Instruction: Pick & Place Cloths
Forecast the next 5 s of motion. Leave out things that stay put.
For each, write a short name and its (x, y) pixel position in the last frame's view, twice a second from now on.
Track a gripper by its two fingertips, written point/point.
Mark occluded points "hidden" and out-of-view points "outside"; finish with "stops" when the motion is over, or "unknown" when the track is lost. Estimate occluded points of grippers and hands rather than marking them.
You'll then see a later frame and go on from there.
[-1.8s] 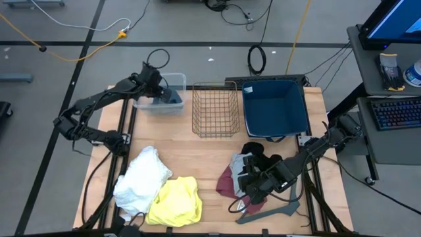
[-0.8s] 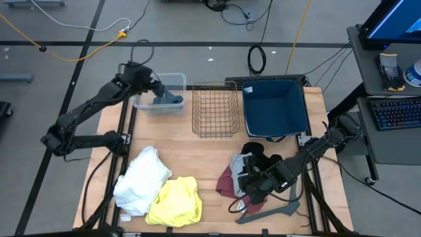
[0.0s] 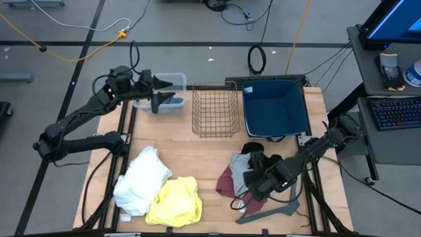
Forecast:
black sock: (264, 161) (264, 161) (264, 161) (264, 161) (264, 161) (264, 161) (264, 161) (264, 161) (264, 163) (261, 166) (258, 170)
robot's left gripper: (173, 84)/(175, 93) (173, 85)/(175, 94) (173, 85)/(175, 94) (173, 85)/(175, 94) (173, 85)/(175, 94) (173, 85)/(175, 94) (173, 85)/(175, 94) (173, 85)/(175, 94) (173, 85)/(175, 94) (175, 89)/(177, 98) (178, 94)/(179, 104)
robot's right gripper: (250, 177)/(249, 169) (264, 176)/(264, 167) (268, 179)/(268, 170) (272, 182)/(270, 174) (268, 186)/(266, 177) (268, 190)/(267, 181) (268, 187)/(268, 178) (273, 183)/(273, 175) (273, 180)/(273, 178) (269, 185)/(269, 184) (267, 182)/(267, 181)

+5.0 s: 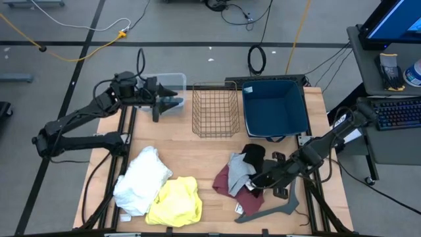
black sock: (258, 170) (259, 171) (258, 172) (262, 172) (262, 173) (262, 174) (256, 171) (250, 167) (243, 163) (231, 147) (221, 141)
black sock: (255, 162) (255, 165) (255, 168) (253, 174) (253, 177) (252, 178) stops
robot's left gripper: (178, 94)/(179, 104) (179, 97)/(179, 106) (179, 97)/(179, 107) (179, 97)/(179, 107) (179, 99)/(179, 108) (184, 101)/(185, 110) (189, 102)/(189, 111) (192, 105)/(192, 114) (199, 120)/(196, 131) (203, 128)/(198, 141) (212, 128)/(208, 141)
robot's right gripper: (267, 182)/(267, 181) (267, 182)/(267, 181) (264, 180)/(263, 179) (264, 176)/(263, 175) (262, 178)/(261, 176) (261, 179)/(260, 176) (262, 178)/(261, 174) (256, 172)/(256, 172) (244, 158)/(244, 158) (239, 140)/(239, 140) (229, 136)/(229, 136)

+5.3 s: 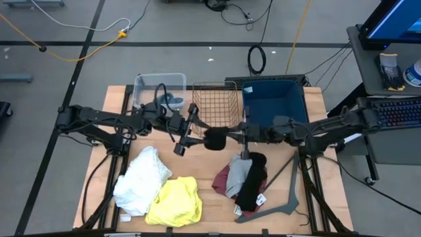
black sock: (215, 138) (213, 138) (215, 128) (214, 121) (212, 117) (214, 117) (216, 120) (216, 120) (212, 121) (208, 122) (206, 125)
robot's left gripper: (212, 129)/(208, 142) (214, 128)/(211, 140) (220, 128)/(219, 140) (219, 118)/(220, 130) (216, 112)/(219, 124) (216, 111)/(218, 118) (217, 116)/(217, 116) (216, 113)/(216, 113) (215, 116)/(215, 116) (212, 119)/(212, 119) (202, 114)/(202, 114)
robot's right gripper: (221, 131)/(221, 131) (216, 126)/(216, 126) (215, 126)/(215, 126) (215, 127)/(215, 127) (214, 127)/(215, 127) (214, 129)/(214, 129) (214, 133)/(214, 132) (214, 134)/(214, 133) (214, 137)/(214, 136) (214, 140)/(214, 139) (216, 151)/(215, 147)

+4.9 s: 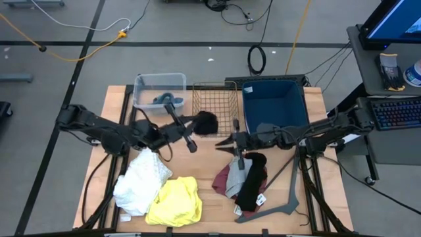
black sock: (205, 123) (199, 117) (183, 99) (169, 82) (165, 76) (159, 72) (161, 78) (161, 87) (162, 91) (161, 94) (161, 95)
robot's left gripper: (204, 115)/(204, 115) (193, 105)/(193, 105) (172, 81)/(172, 81) (160, 62)/(160, 62) (155, 53)/(155, 53) (149, 49)/(149, 49) (153, 55)/(153, 55) (158, 67)/(158, 67) (160, 80)/(160, 80) (156, 85)/(156, 85) (151, 91)/(151, 91)
robot's right gripper: (215, 148)/(215, 145) (218, 161)/(217, 154) (225, 175)/(223, 168) (234, 187)/(232, 181) (242, 196)/(242, 196) (246, 197)/(246, 197) stops

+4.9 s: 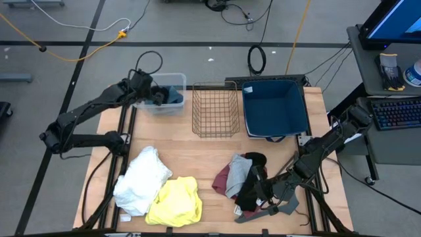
robot's left gripper: (151, 90)/(151, 90) (154, 95)/(154, 95) (156, 93)/(160, 95) (153, 88)/(162, 92) (152, 78)/(161, 82) (166, 78)/(173, 86) (168, 79)/(174, 86) (168, 79)/(174, 86) (168, 79)/(174, 86) (168, 79)/(175, 86) (170, 82)/(177, 90)
robot's right gripper: (246, 196)/(246, 196) (246, 197)/(246, 196) (246, 197)/(246, 196) (246, 197)/(246, 196) (246, 197)/(246, 196) (247, 195)/(247, 194) (254, 201)/(251, 194) (258, 197)/(254, 189) (255, 194)/(251, 187) (252, 191)/(252, 190) (249, 188)/(249, 188)

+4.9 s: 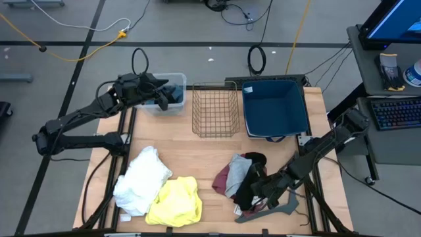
black sock: (250, 181) (251, 182) (239, 178) (239, 170) (239, 162) (235, 155) (227, 148) (221, 143) (222, 144) (232, 145) (233, 142)
robot's left gripper: (169, 80)/(176, 88) (176, 90)/(181, 99) (186, 104)/(188, 115) (209, 117)/(208, 129) (220, 127)/(216, 140) (221, 131)/(217, 148) (221, 138)/(216, 155) (222, 131)/(219, 148) (222, 131)/(219, 149) (237, 133)/(235, 150) (240, 131)/(239, 145)
robot's right gripper: (250, 189)/(250, 189) (247, 180)/(247, 180) (250, 163)/(250, 163) (248, 152)/(248, 152) (247, 151)/(247, 151) (236, 143)/(236, 143) (228, 131)/(228, 131) (223, 132)/(223, 132) (223, 133)/(223, 133) (222, 134)/(222, 134) (222, 140)/(222, 140)

